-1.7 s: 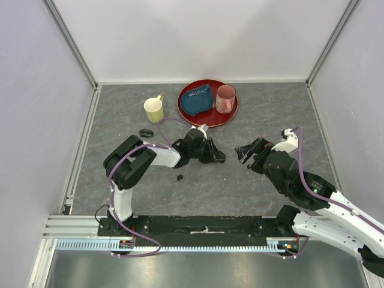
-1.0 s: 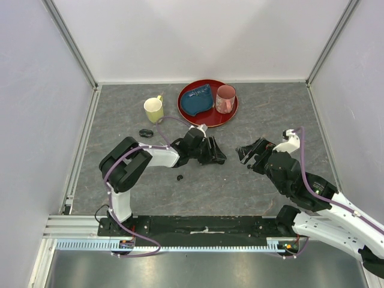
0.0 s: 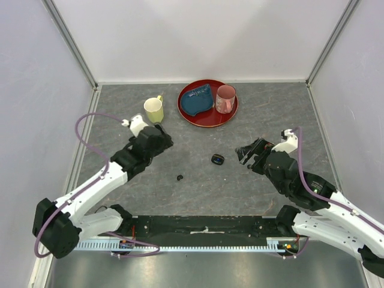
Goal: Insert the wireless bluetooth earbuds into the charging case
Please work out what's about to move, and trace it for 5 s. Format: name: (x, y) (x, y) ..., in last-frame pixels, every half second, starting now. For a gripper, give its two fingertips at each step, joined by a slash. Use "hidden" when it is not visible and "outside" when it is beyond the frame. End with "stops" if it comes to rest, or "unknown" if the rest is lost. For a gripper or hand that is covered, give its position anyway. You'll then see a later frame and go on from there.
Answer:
black oval charging case: hidden (146, 133) (146, 133) (146, 133) (145, 134) (143, 141) (148, 144) (161, 149) (173, 153) (177, 153) (179, 153)
robot's left gripper: (154, 146)/(169, 137) (133, 147)/(147, 135) (133, 142)/(145, 130) (135, 141)/(145, 129) (137, 142)/(146, 130) (139, 141)/(144, 135) (143, 145)/(147, 138) (155, 146)/(159, 140) (171, 153)/(176, 147) (174, 153)/(179, 146) (176, 152)/(180, 146)
robot's right gripper: (237, 149)/(254, 156) (235, 150)/(252, 157) (235, 150)/(253, 157) (235, 150)/(253, 157) (235, 150)/(253, 157) (233, 150)/(252, 157) (226, 152)/(244, 157) (210, 157)/(225, 158) (197, 160)/(211, 159) (187, 160)/(201, 158) (179, 158)/(194, 154)

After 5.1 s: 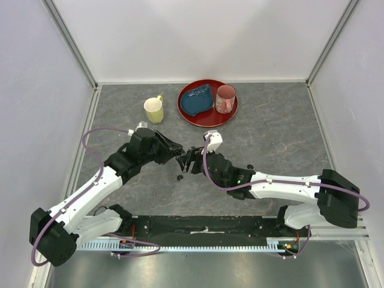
black oval charging case: (179, 153) (182, 152) (182, 152) (183, 152) (191, 146) (195, 153) (198, 156) stops
robot's left gripper: (176, 152)/(181, 146) (179, 151)/(183, 145) (180, 150)/(184, 144) (180, 150)/(184, 144) (171, 147)/(179, 137) (158, 138)/(171, 136) (173, 142)/(184, 152) (181, 145)/(189, 162) (192, 148)/(195, 163) (195, 148)/(196, 162) (197, 150)/(197, 159)
robot's right gripper: (178, 156)/(191, 153) (178, 153)/(187, 151) (178, 151)/(186, 150) (180, 152)/(185, 151) (188, 147)/(192, 146) (196, 156)/(199, 155) (199, 160)/(201, 158) (204, 159)/(205, 156) stops

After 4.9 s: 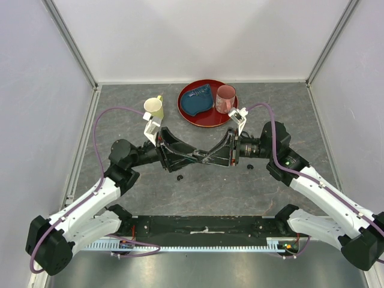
black oval charging case: (200, 155) (200, 155) (200, 155) (201, 155) (196, 151) (192, 147) stops
robot's left gripper: (197, 150)/(197, 159) (199, 151)/(199, 159) (200, 153)/(201, 158) (202, 154)/(202, 158) (197, 152)/(198, 156) (188, 144)/(190, 149) (188, 142)/(190, 147) stops
robot's right gripper: (203, 159)/(204, 157) (203, 160)/(204, 157) (202, 160)/(203, 158) (203, 159)/(204, 157) (204, 154)/(209, 147) (203, 141)/(208, 149) (200, 138)/(203, 152) (201, 136)/(201, 151) (196, 139)/(196, 153) (195, 141)/(195, 151) (196, 141)/(195, 150)

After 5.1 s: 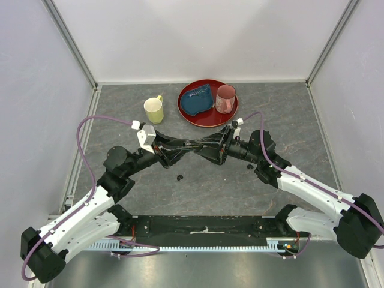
robot's left gripper: (190, 142)/(193, 146) (191, 141)/(195, 149) (194, 141)/(198, 150) (196, 141)/(200, 148) (198, 140)/(201, 146) (200, 141)/(202, 146) (200, 141)/(202, 146) (198, 140)/(201, 147) (198, 141)/(201, 145) stops

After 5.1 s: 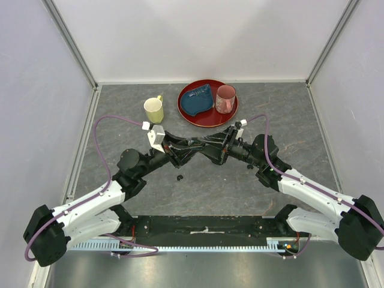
black oval charging case: (195, 143) (192, 146) (188, 150) (185, 153) (187, 155) (187, 156) (183, 155) (178, 155) (179, 155) (180, 155) (182, 155)
robot's left gripper: (200, 141)/(203, 146) (195, 147)/(197, 153) (190, 149)/(192, 155) (191, 150)/(193, 156) (193, 153)/(194, 159) (192, 156)/(194, 162) (188, 155)/(190, 161) (183, 155)/(185, 161) (184, 156)/(186, 161) (186, 155)/(187, 161) (187, 156)/(189, 161)
robot's right gripper: (198, 139)/(196, 147) (198, 134)/(200, 144) (199, 146)/(209, 144) (192, 155)/(203, 151) (191, 151)/(203, 148) (190, 145)/(201, 143) (223, 125)/(238, 128) (254, 151)/(267, 157) (251, 163)/(260, 167) (251, 161)/(257, 164) (251, 163)/(255, 165)

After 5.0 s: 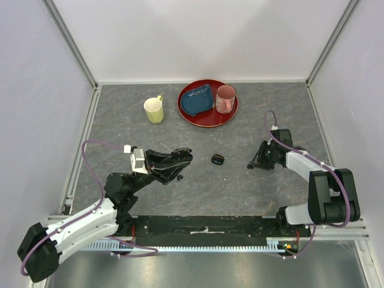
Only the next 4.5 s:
small black earbud: (250, 167) (249, 167) (248, 168) (247, 170) (245, 171) (244, 171) stops
robot's right gripper: (251, 163)/(255, 165) (250, 164)/(252, 166) (250, 165)/(252, 167) (249, 169)/(251, 170) (247, 170)/(249, 172) (246, 170)/(248, 171) (245, 169)/(247, 171) (244, 169)/(245, 170) stops

